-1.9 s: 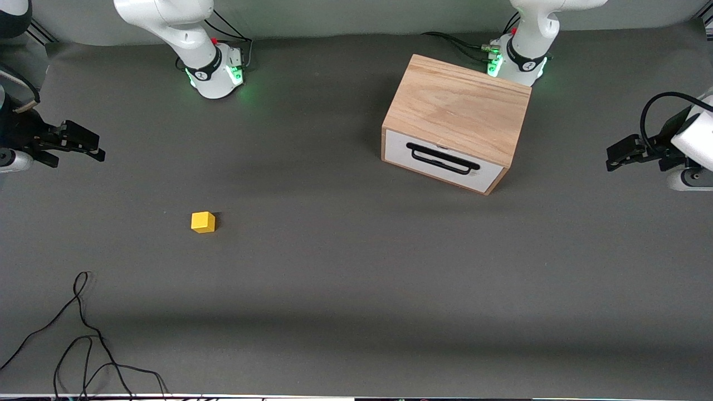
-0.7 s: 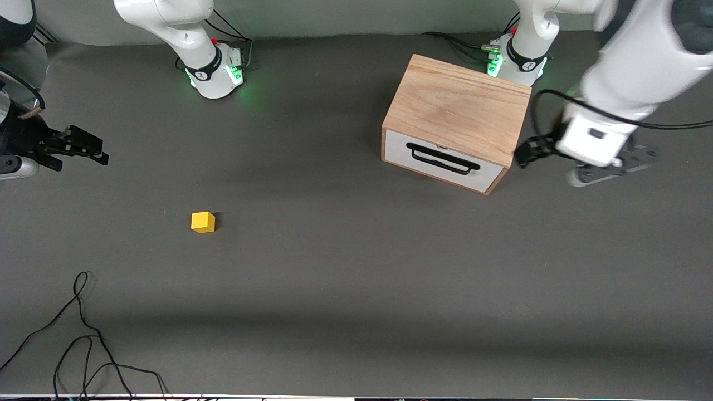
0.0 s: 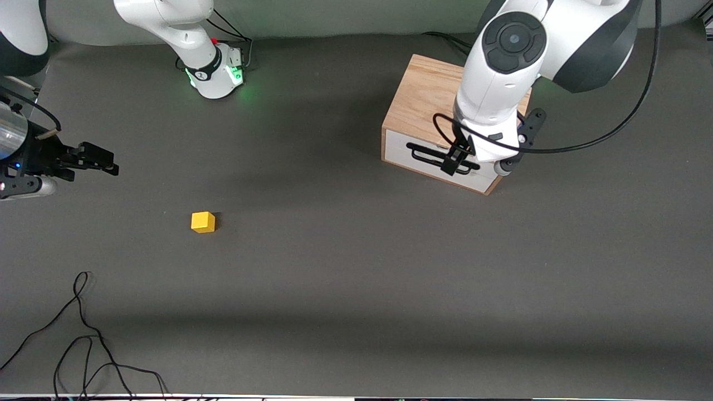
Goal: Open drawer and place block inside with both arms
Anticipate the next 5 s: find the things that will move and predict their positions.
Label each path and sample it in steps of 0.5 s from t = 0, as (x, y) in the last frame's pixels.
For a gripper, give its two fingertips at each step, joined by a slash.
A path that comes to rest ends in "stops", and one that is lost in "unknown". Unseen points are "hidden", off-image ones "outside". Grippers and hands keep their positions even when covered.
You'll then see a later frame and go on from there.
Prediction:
robot's left gripper: (451, 168)/(472, 134) (440, 172)/(455, 136) (433, 192)/(446, 159) (430, 200)/(442, 169) (432, 194)/(444, 164) (429, 191)/(441, 162) (428, 192)/(440, 164) (425, 198)/(438, 169) (421, 207)/(433, 178) (430, 200)/(443, 170) (431, 198)/(443, 169)
robot's right gripper: (76, 179)/(117, 174) (89, 191)/(128, 186) (99, 197)/(137, 192) (98, 196)/(138, 190) (102, 196)/(142, 190) (102, 198)/(142, 191) (106, 201)/(146, 195) (117, 208)/(155, 201) stops

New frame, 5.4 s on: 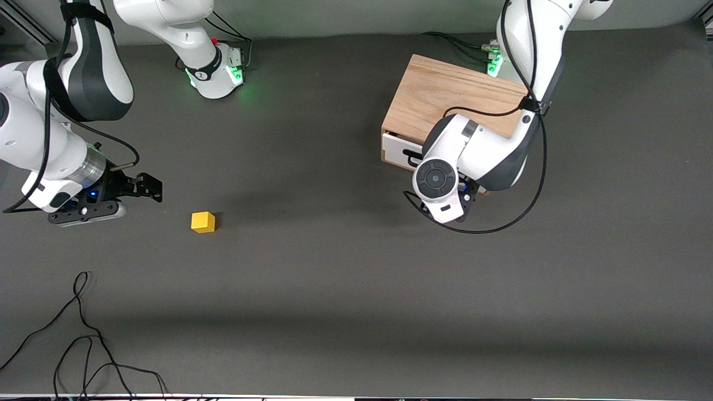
yellow block: (203, 222) (203, 222) (203, 222) (203, 222) (203, 222) (203, 222) (203, 222) (202, 222) (202, 222) (196, 216) (190, 209)
white-fronted wooden drawer: (446, 148) (443, 154) (441, 159) (438, 164) (435, 170) (432, 177) stops
robot's left gripper: (429, 201)/(441, 172) (425, 209)/(437, 180) (421, 215)/(433, 186) (418, 223)/(430, 194) (414, 231)/(426, 201) (406, 244)/(418, 214) (408, 262)/(422, 231) (478, 246)/(501, 214) (586, 204)/(623, 182) (608, 175)/(654, 169) (611, 163)/(659, 162)
robot's right gripper: (122, 207)/(159, 200) (122, 207)/(159, 201) (133, 213)/(168, 207) (152, 219)/(185, 213) (167, 225)/(197, 219) (175, 228)/(204, 223) (181, 227)/(209, 223) (185, 227)/(212, 224) (191, 227)/(210, 225) (191, 225)/(207, 223) (178, 218)/(196, 215)

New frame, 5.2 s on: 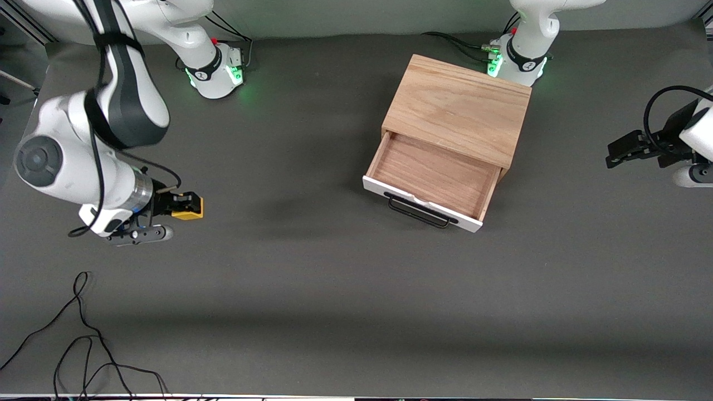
yellow block: (188, 207) (236, 173) hidden hidden hidden hidden (416, 174) stops
robot's right gripper: (178, 213)/(198, 210) (217, 176)/(241, 176) (325, 164)/(349, 166) (396, 167)/(416, 170) (405, 174)/(423, 177) (405, 174)/(423, 178) (402, 171)/(434, 177) (385, 162)/(420, 170) (310, 178)/(350, 186) (188, 189)/(228, 194) (116, 173)/(153, 176)

